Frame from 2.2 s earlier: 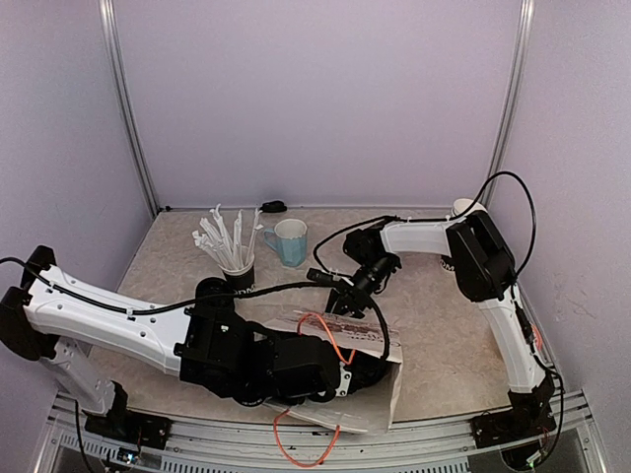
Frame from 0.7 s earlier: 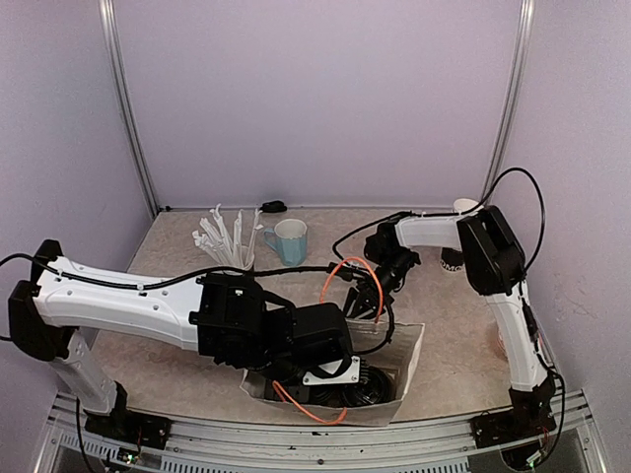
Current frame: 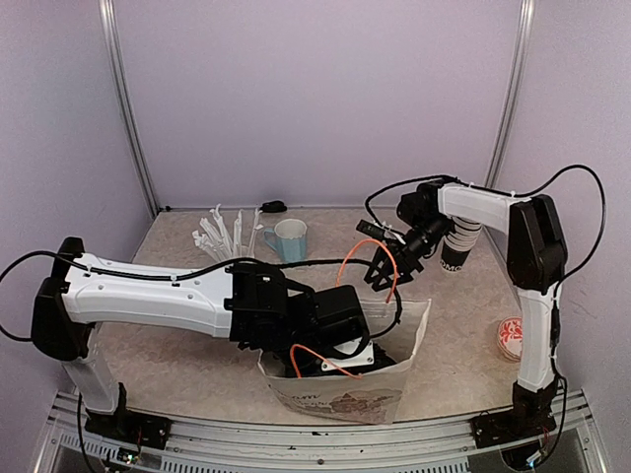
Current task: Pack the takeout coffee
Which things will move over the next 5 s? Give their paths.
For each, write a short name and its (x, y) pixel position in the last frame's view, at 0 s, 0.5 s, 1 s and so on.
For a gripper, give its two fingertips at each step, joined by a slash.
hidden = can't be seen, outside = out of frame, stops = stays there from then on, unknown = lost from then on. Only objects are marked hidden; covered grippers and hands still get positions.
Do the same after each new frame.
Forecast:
white paper bag with orange handles: (343, 362) (337, 353) (328, 359) (328, 359) (328, 359) (328, 360) (328, 360) (344, 322) (349, 306) stops
robot's left gripper: (323, 357)/(324, 394) (326, 340)/(332, 388) (323, 315)/(336, 365) (331, 274)/(350, 324) (331, 217)/(355, 264) (227, 138)/(273, 146) (191, 153)/(224, 150) (217, 176)/(242, 177) (248, 213)/(268, 220) (256, 230)/(262, 234) (254, 219)/(255, 219)
robot's right gripper: (374, 289)/(367, 282) (384, 277)/(376, 267) (386, 276)/(380, 267) (388, 266)/(382, 255) (392, 267)/(370, 239) (347, 286)/(334, 268) (335, 276)/(334, 275) (352, 239)/(352, 239) (368, 228)/(362, 213) (409, 212)/(405, 195) (408, 211)/(405, 193)

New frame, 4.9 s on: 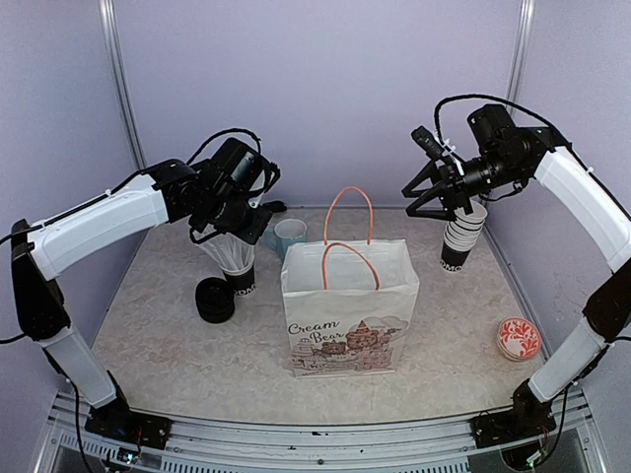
white paper-wrapped straw: (238, 250) (261, 199) (284, 156) (321, 191) (368, 255) (362, 281) hidden hidden hidden hidden hidden
robot's left gripper: (256, 224)/(256, 224) (253, 160)/(254, 161) (235, 119)/(236, 119) (292, 163)/(292, 163) (348, 223)/(349, 224) (348, 246)/(356, 252) (247, 195)/(263, 200) (246, 220)/(261, 227) (261, 212)/(264, 213) (260, 201)/(261, 201) (246, 183)/(261, 188)
robot's right gripper: (409, 211)/(405, 194) (406, 212)/(403, 195) (408, 210)/(407, 194) (415, 223)/(417, 210) (417, 225)/(419, 211) (415, 227)/(415, 214) (420, 224)/(421, 211) (419, 227)/(420, 213) (419, 230)/(419, 216) stops

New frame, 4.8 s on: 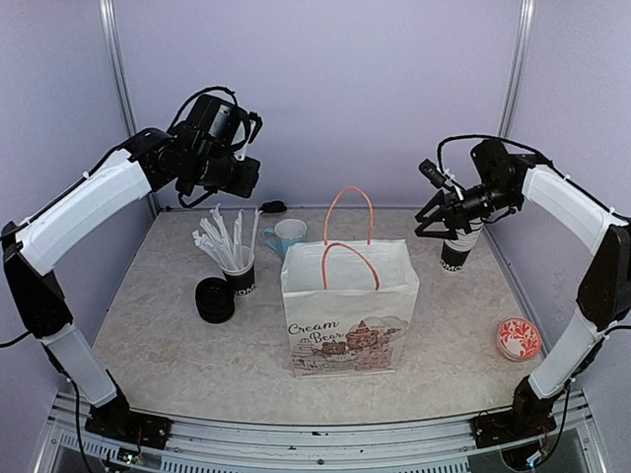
white paper-wrapped straw: (232, 250) (232, 250) (232, 250) (232, 250) (232, 250) (232, 250) (232, 250) (232, 250) (248, 237) (272, 178) (307, 165)
robot's left gripper: (243, 176)/(257, 180) (252, 211)/(268, 217) (256, 217)/(267, 222) (260, 220)/(261, 220) (252, 181)/(253, 181) (239, 176)/(258, 181) (254, 203)/(271, 209) (261, 215)/(268, 218) (257, 207)/(258, 207) (256, 126)/(257, 126) (292, 81)/(292, 81)

